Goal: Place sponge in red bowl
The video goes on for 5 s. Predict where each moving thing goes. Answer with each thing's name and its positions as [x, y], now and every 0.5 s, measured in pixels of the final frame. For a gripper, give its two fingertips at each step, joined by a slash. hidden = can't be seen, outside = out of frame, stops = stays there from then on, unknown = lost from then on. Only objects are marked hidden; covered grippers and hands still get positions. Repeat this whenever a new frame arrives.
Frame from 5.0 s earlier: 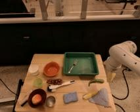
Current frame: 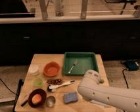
robot's right gripper: [89, 103]/[83, 94] [87, 104]/[81, 94] [85, 103]/[81, 97] [85, 104]/[80, 96] [86, 107]/[77, 95] [87, 109]/[75, 94] [87, 109]/[74, 95] [86, 109]/[72, 96] [85, 109]/[71, 97] [84, 109]/[69, 97] [83, 109]/[68, 98]

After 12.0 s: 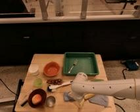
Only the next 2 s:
blue sponge: [70, 96] [72, 97] [73, 98] [73, 98] [74, 99]
robot's right gripper: [82, 109]/[71, 99] [82, 109]/[70, 98] [82, 109]/[71, 99] [78, 106]/[74, 101] [77, 104]/[75, 102]

